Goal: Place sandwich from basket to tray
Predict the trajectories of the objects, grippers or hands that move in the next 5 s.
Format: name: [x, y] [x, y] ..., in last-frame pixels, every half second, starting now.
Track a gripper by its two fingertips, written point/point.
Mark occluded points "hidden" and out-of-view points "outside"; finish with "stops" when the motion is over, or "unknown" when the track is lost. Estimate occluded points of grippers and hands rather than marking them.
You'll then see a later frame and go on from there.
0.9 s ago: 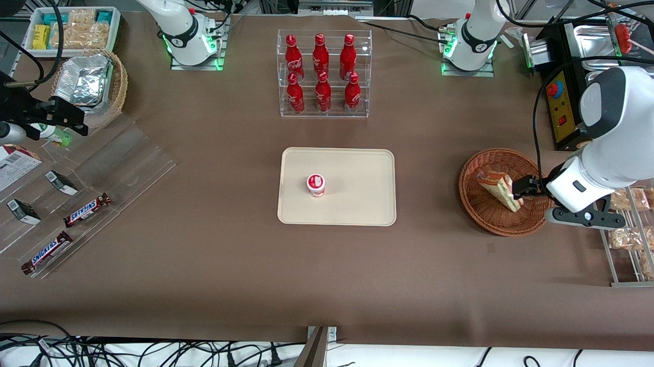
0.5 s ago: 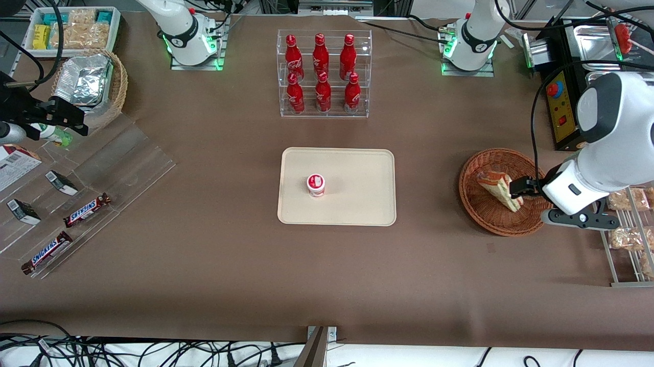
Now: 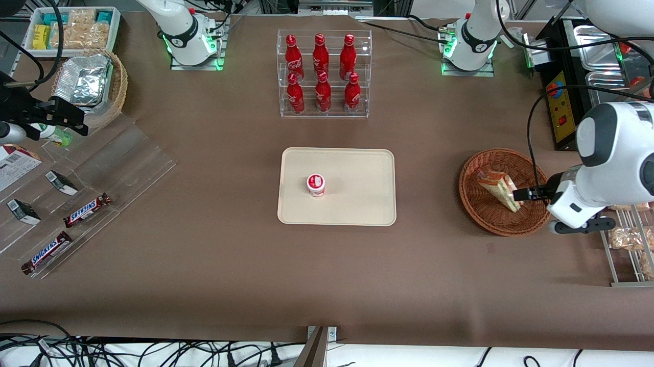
wrapped triangular sandwich: [500, 190] [500, 190] [500, 190] [500, 190] [500, 190] [500, 190] [500, 189] [499, 190] [459, 185] [414, 180] [375, 174]
gripper: [518, 197]/[551, 192] [514, 204]/[541, 188] [508, 203]/[531, 185] [499, 197]/[520, 180] [490, 193]/[510, 175] [493, 192]/[511, 176] [497, 187]/[504, 180] [497, 184]/[507, 177] [458, 175]/[470, 171] [408, 167]/[419, 166] [368, 163]/[378, 163]

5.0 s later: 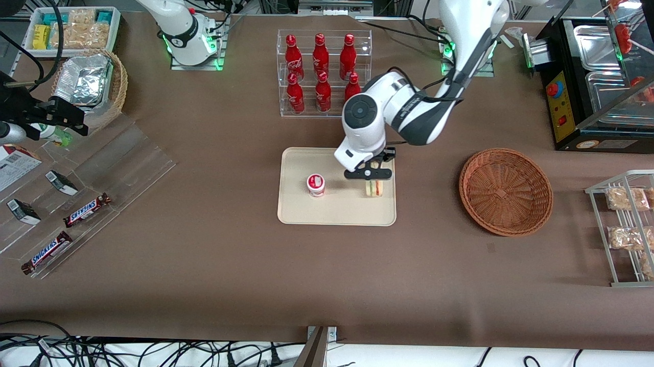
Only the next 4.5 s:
gripper: [368, 163]/[378, 163] [358, 169]/[369, 169] [357, 169]/[371, 169] [355, 175]/[382, 173] [395, 188]/[428, 180] [452, 198]/[488, 190] [476, 198]/[513, 197] [503, 198]/[539, 201] [520, 197]/[557, 200] unknown

